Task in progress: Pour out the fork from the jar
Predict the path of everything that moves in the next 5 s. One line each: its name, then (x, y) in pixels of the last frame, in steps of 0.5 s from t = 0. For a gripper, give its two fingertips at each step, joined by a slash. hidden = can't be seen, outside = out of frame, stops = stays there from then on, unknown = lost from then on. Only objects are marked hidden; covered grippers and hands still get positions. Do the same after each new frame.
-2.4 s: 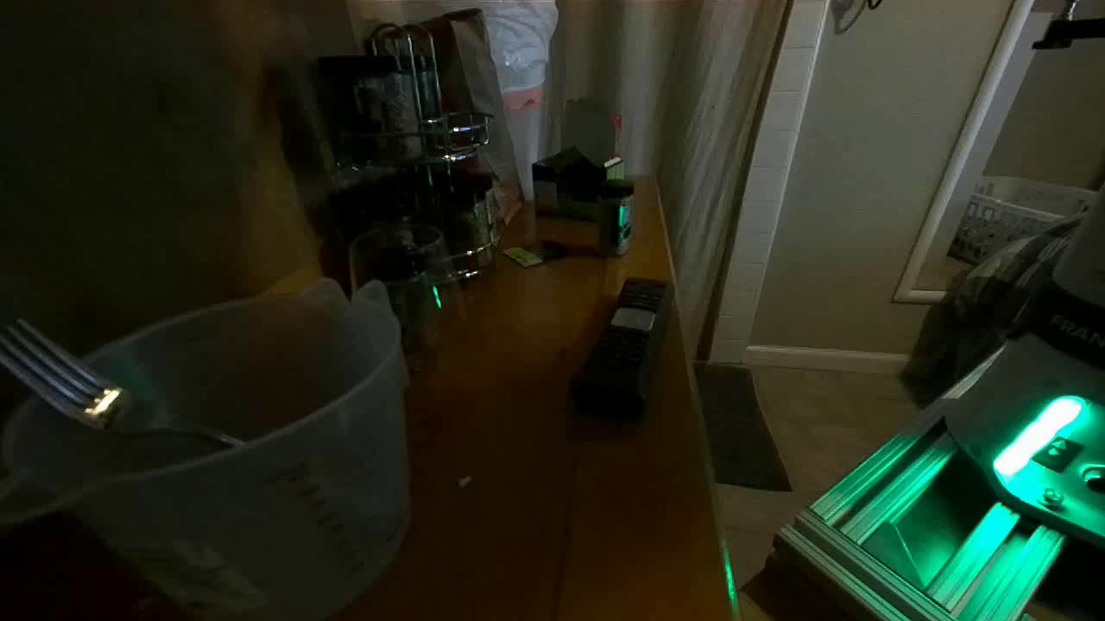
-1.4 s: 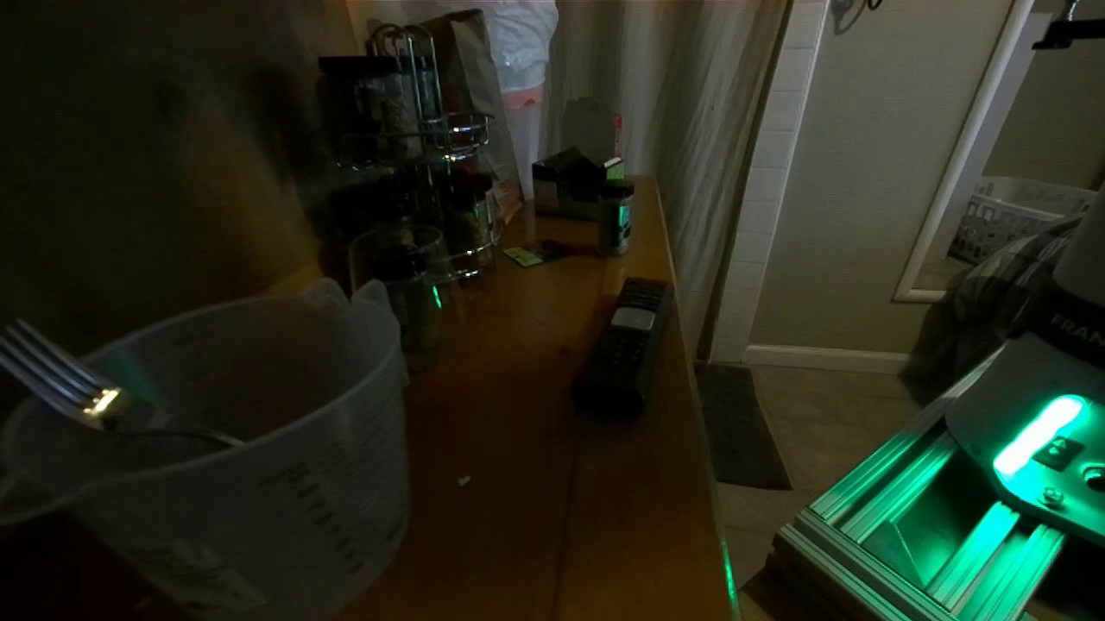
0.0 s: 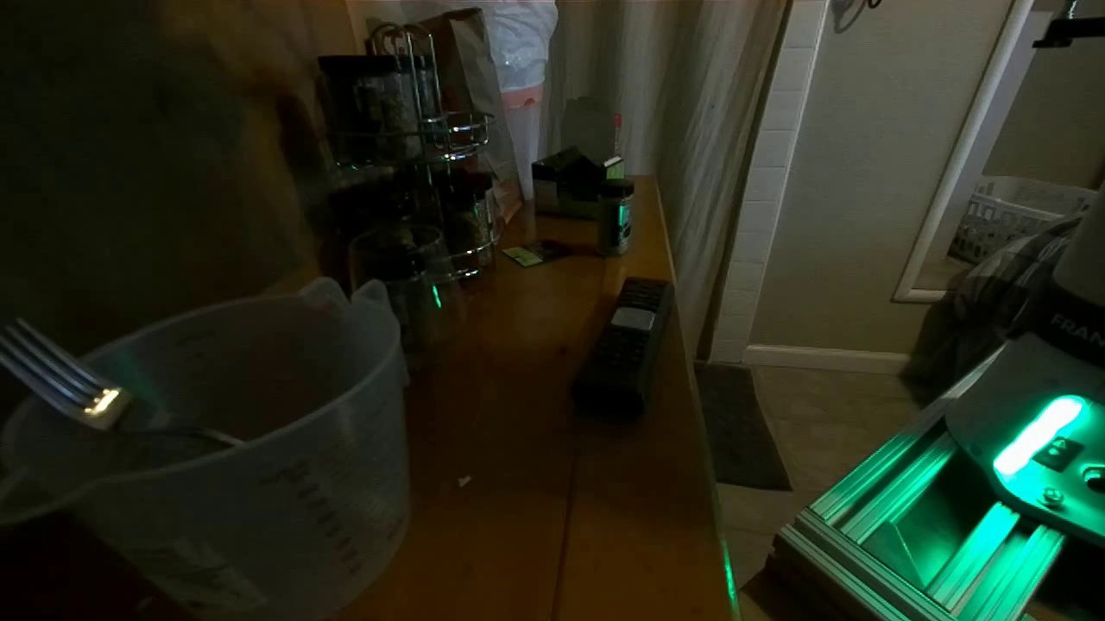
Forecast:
black robot gripper: outside outside outside outside outside (389, 159)/(570, 166) (292, 179)/(468, 198) (269, 242)/(432, 260) (278, 277)/(419, 290) (282, 303)/(395, 311) (298, 314)/(358, 318)

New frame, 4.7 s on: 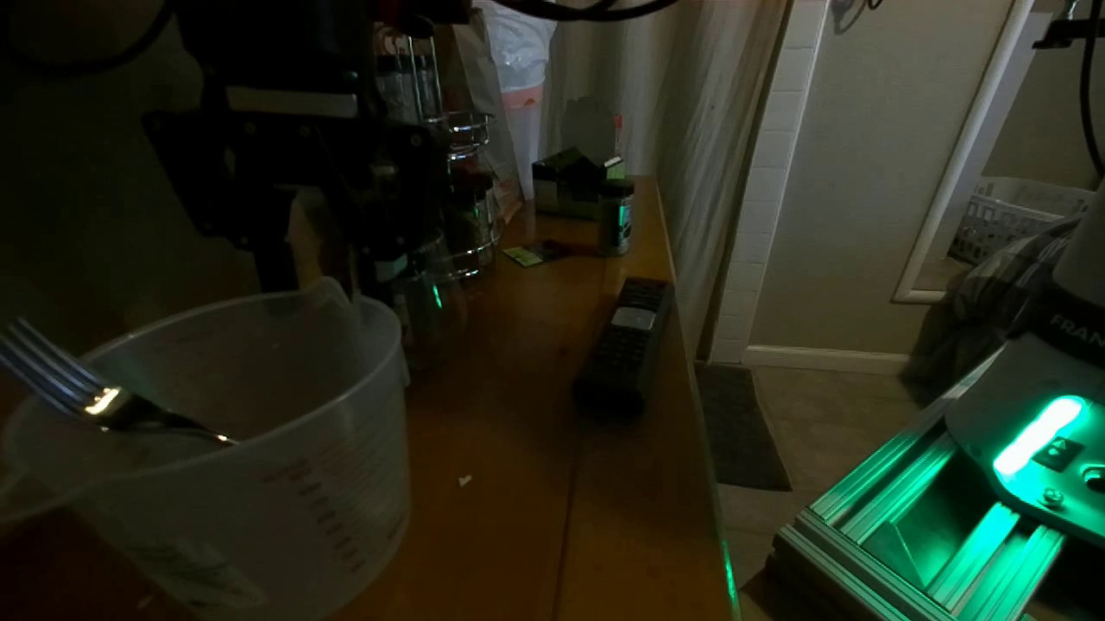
translucent plastic measuring jug: (224, 448) (230, 439) (194, 361) (178, 185) (406, 72) (592, 65) (582, 85) (556, 74) (549, 72) (574, 31) (577, 6)
metal fork: (152, 423) (138, 414) (112, 390) hidden hidden (523, 96) (514, 124) (486, 145) (463, 145) (518, 108) (547, 62)
black robot gripper: (283, 314)/(383, 321) (300, 301)/(352, 304) (286, 214)/(347, 224) (268, 107)/(342, 131) outside outside outside outside outside outside outside

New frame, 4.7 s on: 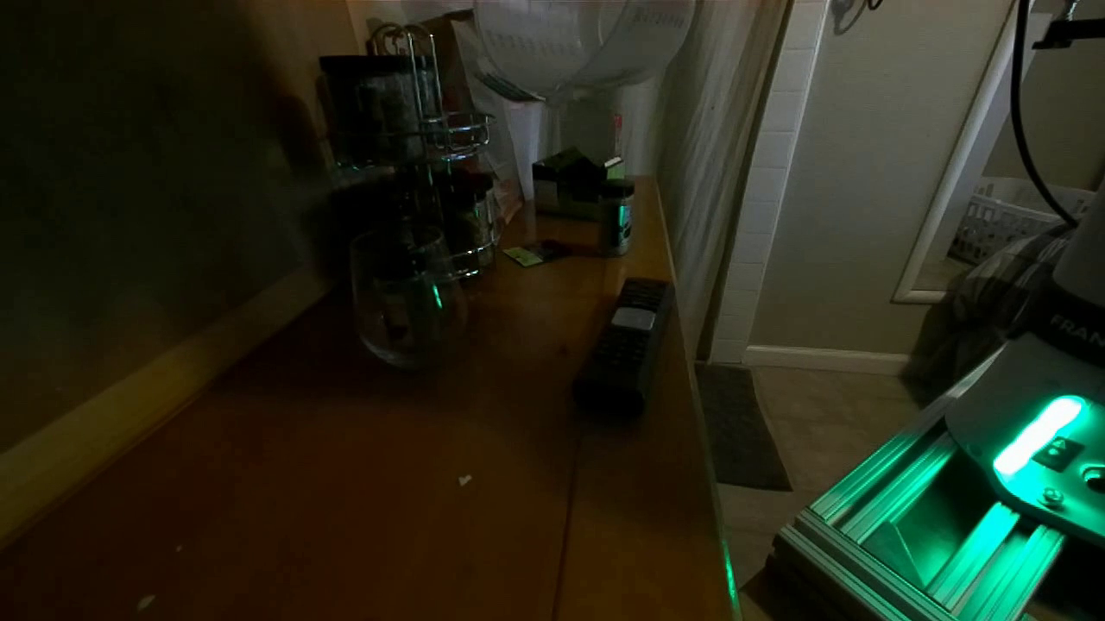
translucent plastic measuring jug: (582, 16) (574, 1) (570, 21) (566, 43) (516, 70) (474, 83) (312, 102) (138, 251) (104, 384) (113, 435) (125, 461)
metal fork: (537, 90) (552, 48) (496, 195) (436, 355) (408, 430) stops
black robot gripper: outside outside outside outside outside outside outside (178, 109)/(256, 129) (168, 178)/(246, 197) (176, 256)/(246, 274) (195, 305)/(256, 321)

